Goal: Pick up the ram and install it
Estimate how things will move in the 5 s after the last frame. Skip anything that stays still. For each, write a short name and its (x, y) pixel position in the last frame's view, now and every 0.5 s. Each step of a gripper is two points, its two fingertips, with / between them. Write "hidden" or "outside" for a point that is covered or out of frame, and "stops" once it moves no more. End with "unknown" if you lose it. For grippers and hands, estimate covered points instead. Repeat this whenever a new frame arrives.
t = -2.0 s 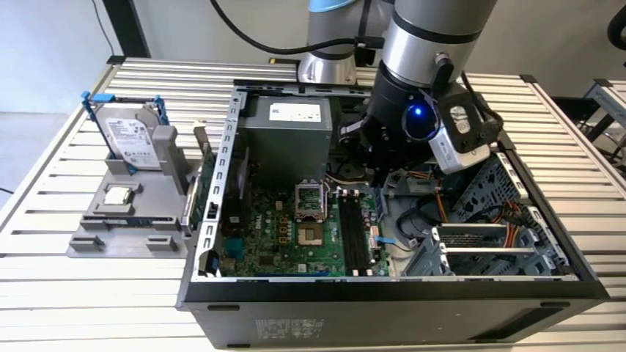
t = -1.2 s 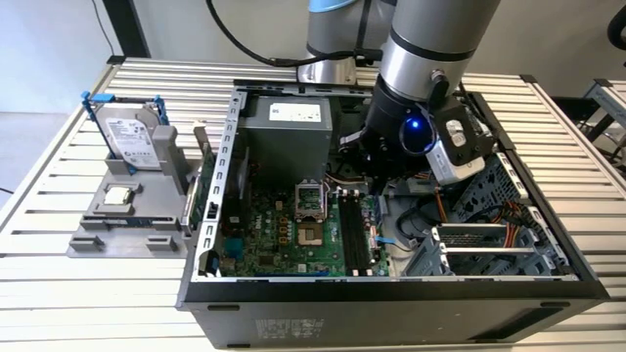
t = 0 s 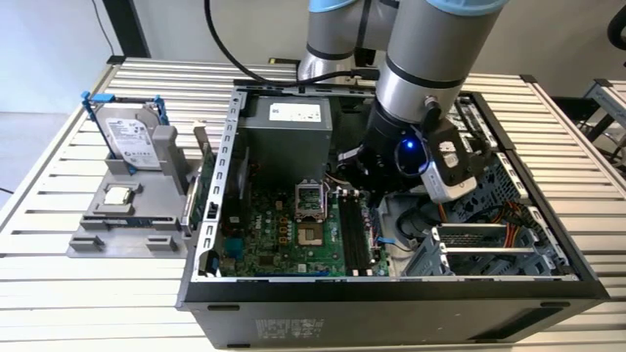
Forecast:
RAM stick: (373, 208) (371, 213) (371, 217) (370, 220) (370, 222) (369, 224) (368, 226) stops
gripper: (372, 202)/(372, 202) (371, 207)/(371, 207) (370, 211)/(370, 211) (370, 214)/(370, 214) (370, 216)/(370, 216) (369, 221)/(369, 221) (368, 222)/(368, 222) stops

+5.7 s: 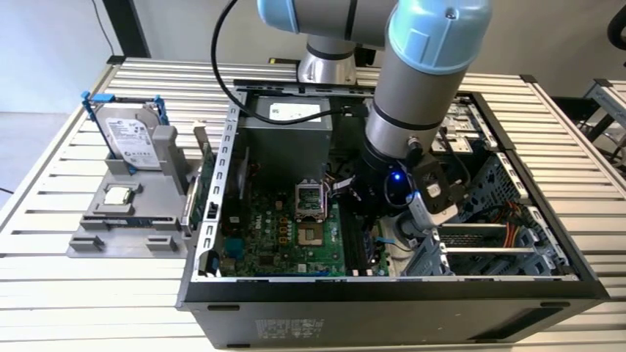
gripper: (365, 226)/(365, 226) (365, 226)/(365, 226) (365, 226)/(365, 226) (364, 226)/(364, 226) (364, 226)/(364, 226) (364, 227)/(364, 227) (364, 228)/(364, 228) (364, 228)/(364, 228) (392, 224)/(339, 222) stops

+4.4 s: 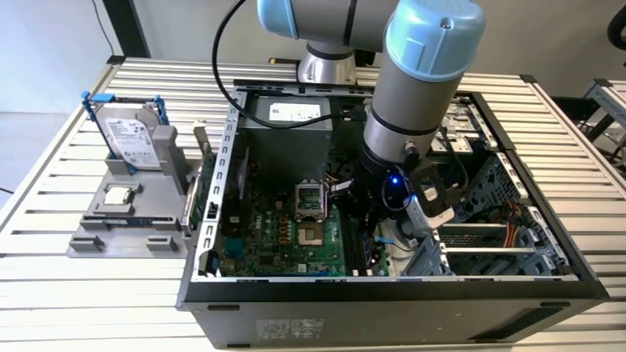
gripper: (392, 224)/(339, 222) (393, 222)/(339, 221) (397, 214)/(341, 213) (401, 206)/(343, 204) (402, 205)/(344, 203) (371, 210)/(371, 210) stops

